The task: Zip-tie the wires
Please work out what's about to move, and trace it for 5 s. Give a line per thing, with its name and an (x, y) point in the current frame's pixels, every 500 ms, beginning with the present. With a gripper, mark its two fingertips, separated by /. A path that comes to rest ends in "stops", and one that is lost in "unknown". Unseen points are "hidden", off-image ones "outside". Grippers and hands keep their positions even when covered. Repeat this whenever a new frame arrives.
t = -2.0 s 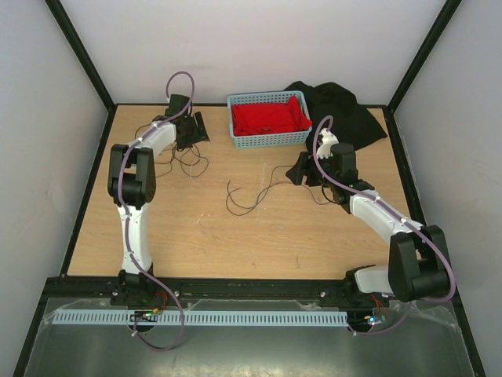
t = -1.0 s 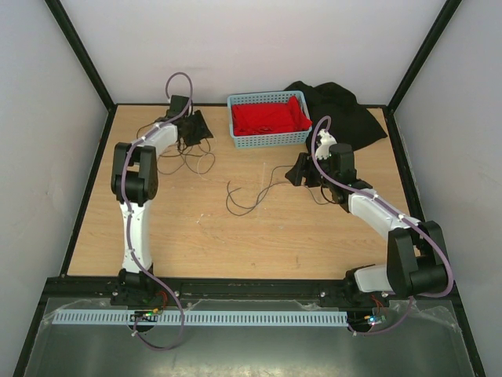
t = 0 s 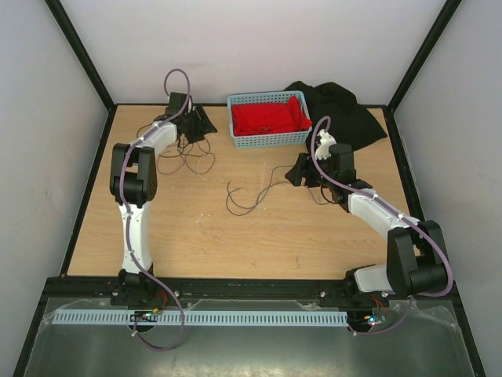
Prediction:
white wire: (195, 152) (195, 152) (195, 151) (192, 147) (184, 138) (160, 124) (163, 121) (162, 124) (164, 125) (168, 126) (186, 122)
robot's left gripper: (204, 138)/(216, 131) (211, 135)/(220, 129) (212, 131)/(218, 128) (214, 136)/(214, 136) (197, 103)/(198, 103) (153, 52)/(154, 52) (157, 60)/(157, 60) (155, 66)/(155, 66) (156, 68)/(156, 68) (156, 88)/(159, 85) (154, 137)/(164, 125)
robot's right gripper: (286, 175)/(302, 174) (286, 176)/(302, 175) (286, 176)/(302, 175) (286, 176)/(302, 175) (275, 172)/(291, 169) (259, 157)/(275, 151) (219, 134)/(229, 118) (170, 142)/(178, 124) (167, 148)/(170, 141) (190, 131)/(190, 131) (209, 55)/(209, 55)

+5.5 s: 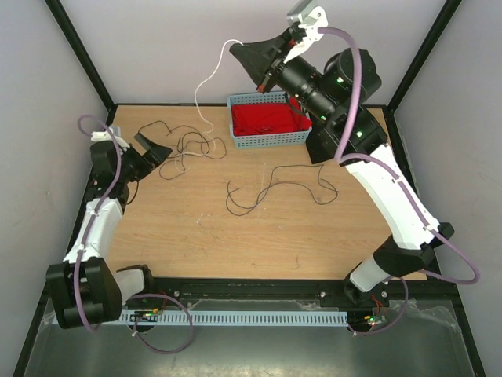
white wire: (204, 118) (206, 118) (208, 113) (215, 107) (210, 103) (192, 94) (183, 94) (195, 109) (222, 128) (272, 158) (287, 166)
purple wire: (186, 153) (186, 153) (186, 153) (186, 153) (185, 153) (180, 148) (175, 147) (175, 158) stops
robot's left gripper: (154, 163)/(170, 150) (170, 171)/(194, 168) (174, 160)/(187, 159) (163, 138)/(163, 138) (135, 90)/(136, 89) (117, 64)/(117, 64) (94, 23)/(94, 23) (125, 81)/(125, 81) (141, 94)/(142, 94) (197, 160)/(198, 160) (211, 173)/(212, 173)
robot's right gripper: (234, 45)/(234, 45) (239, 51)/(239, 51) (251, 60)/(251, 60) (295, 70)/(295, 70) (325, 88)/(325, 88) (315, 92)/(315, 92) (309, 95)/(309, 95) (304, 101)/(304, 101) (342, 102)/(342, 102) (383, 127)/(383, 127) (396, 137)/(396, 137)

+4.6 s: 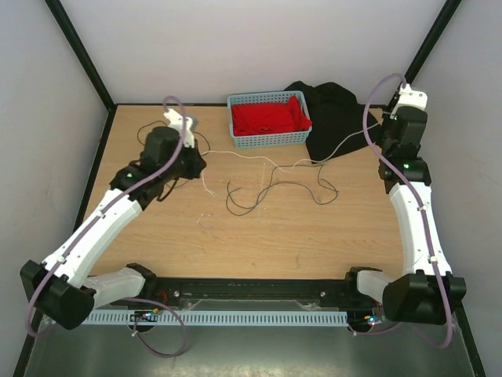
white wire: (281, 162) (288, 166) (286, 175) (283, 178) (280, 179) stops
robot's left gripper: (203, 163)/(203, 163) (211, 171)/(211, 171) (218, 175)/(218, 175) (228, 177)/(228, 178) (229, 179)/(245, 193) (204, 167)/(223, 172) (215, 174)/(226, 177) (202, 177)/(218, 179) (184, 165)/(207, 167) (181, 168)/(205, 168) (180, 168)/(204, 168)
robot's right gripper: (391, 128)/(391, 128) (395, 139)/(395, 139) (387, 153)/(387, 153) (381, 166)/(381, 166) (367, 159)/(384, 162) (309, 157)/(323, 157) (281, 164)/(294, 163) (261, 157)/(275, 155) (261, 164)/(272, 161) (263, 163)/(269, 162) (264, 162)/(264, 162)

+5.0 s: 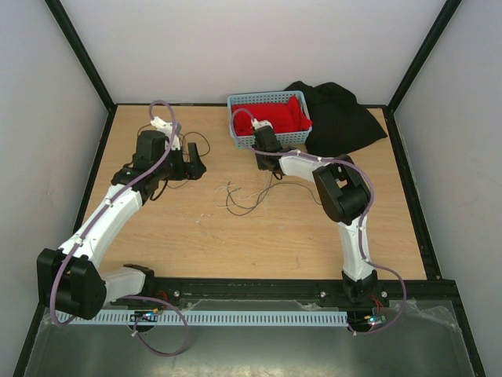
purple wire: (174, 159) (174, 159) (174, 159) (174, 159) (174, 159) (174, 159) (174, 159) (172, 150) (163, 118) (161, 94) (173, 121)
white zip tie: (262, 189) (251, 178) (283, 145) (349, 186) (353, 201) stops
robot's left gripper: (180, 168)/(204, 168) (178, 166)/(202, 165) (171, 165)/(195, 163) (165, 157)/(189, 152) (144, 140)/(169, 130) (146, 139)/(166, 129) (162, 148)/(178, 140) (171, 146)/(171, 145) (145, 77)/(145, 77) (137, 52)/(138, 52) (149, 65)/(149, 65)
robot's right gripper: (264, 162)/(265, 162) (249, 148)/(250, 148) (279, 87)/(280, 87) (380, 146)/(380, 146) (366, 171)/(380, 172) (341, 143)/(358, 146) (326, 147)/(341, 148) (326, 147)/(341, 148) (313, 138)/(327, 138) (239, 141)/(251, 126) (218, 148)/(227, 123)

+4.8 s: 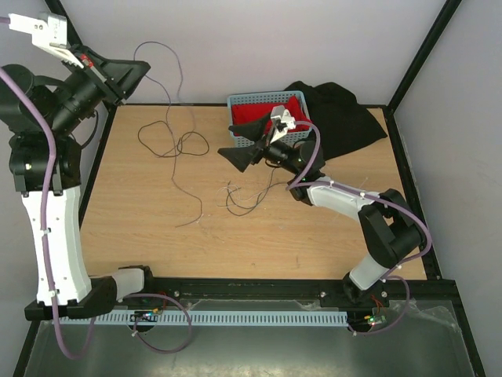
purple wire: (173, 126) (171, 113) (180, 128) (175, 122) (175, 117) (180, 124) (193, 121) (226, 142) (270, 169) (287, 189) (291, 195)
robot's left gripper: (145, 62)/(146, 62) (154, 69)/(154, 69) (153, 70)/(153, 70) (153, 71)/(154, 71) (153, 71)/(154, 71) (153, 72)/(154, 72) (151, 98)/(151, 98) (210, 116)/(211, 117) (244, 119)/(248, 122) (210, 139)/(228, 145) (192, 155)/(216, 155)
robot's right gripper: (219, 148)/(229, 127) (212, 142)/(220, 114) (203, 159)/(206, 127) (193, 171)/(191, 139) (183, 156)/(183, 140) (216, 148)/(216, 148) (247, 113)/(247, 113) (313, 116)/(313, 116) (363, 114)/(363, 114) (382, 136)/(382, 136) (365, 164)/(365, 164)

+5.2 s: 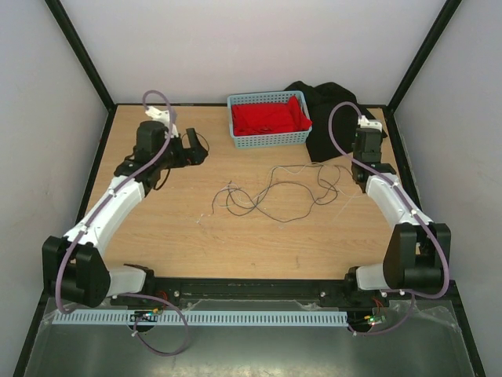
black wire: (174, 142) (174, 142) (174, 142) (174, 142) (175, 142) (178, 140) (181, 113) (188, 88) (199, 86) (221, 99) (242, 112)
robot's left gripper: (181, 155)/(206, 152) (142, 127)/(166, 116) (166, 139)/(185, 131) (177, 142)/(191, 138) (181, 144)/(192, 141) (188, 144)/(189, 144) (178, 96)/(179, 96) (173, 61)/(173, 61) (196, 65)/(197, 64) (228, 82)/(228, 82) (236, 90)/(236, 90)
robot's right gripper: (363, 165)/(372, 165) (342, 153)/(366, 154) (333, 154)/(356, 155) (331, 154)/(354, 155) (332, 153)/(355, 154) (332, 152)/(355, 153) (315, 147)/(337, 147) (276, 147)/(289, 138) (241, 167)/(253, 146) (219, 178)/(231, 152) (212, 170)/(225, 145)

